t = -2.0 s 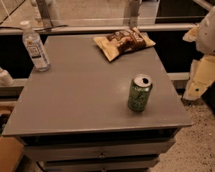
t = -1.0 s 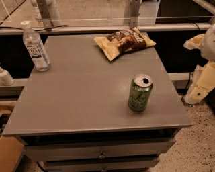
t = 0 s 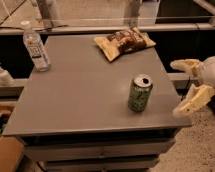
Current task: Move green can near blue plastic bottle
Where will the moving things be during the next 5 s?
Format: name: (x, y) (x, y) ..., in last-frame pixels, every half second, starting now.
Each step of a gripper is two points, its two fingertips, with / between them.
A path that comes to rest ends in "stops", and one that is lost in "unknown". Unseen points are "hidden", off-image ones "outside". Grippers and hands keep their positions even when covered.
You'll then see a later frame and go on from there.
green soda can: (140, 93) (140, 93) (140, 93) (140, 93) (140, 93) (139, 93) (138, 94) (130, 83) (116, 68) (106, 59) (101, 60)
robot gripper with cream fingers: (171, 65)/(174, 113) (166, 66)/(168, 114) (161, 68)/(162, 116) (155, 71)/(154, 118) (150, 74)/(147, 120) (141, 79)/(135, 114) (137, 85)/(128, 102) (130, 74)/(120, 91) (116, 59)/(107, 75) (107, 49)/(97, 66) (102, 50)/(92, 66)

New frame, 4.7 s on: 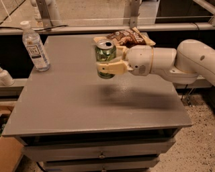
green soda can: (106, 59) (99, 60) (89, 59) (77, 58) (66, 57) (61, 59) (58, 59) (56, 59) stops
robot gripper with cream fingers: (107, 49)/(97, 66) (100, 50)/(90, 66) (89, 50)/(80, 65) (77, 49)/(69, 63) (65, 49)/(58, 62) (60, 50)/(53, 63) (57, 51)/(49, 63) (55, 51)/(46, 62) (55, 51)/(46, 63) (56, 49)/(45, 66) (64, 47)/(48, 72)

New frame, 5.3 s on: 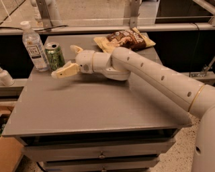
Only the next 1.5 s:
robot gripper with cream fingers: (71, 47)/(52, 75) (83, 49)/(68, 79) (98, 54)/(85, 87) (109, 58)/(97, 93)

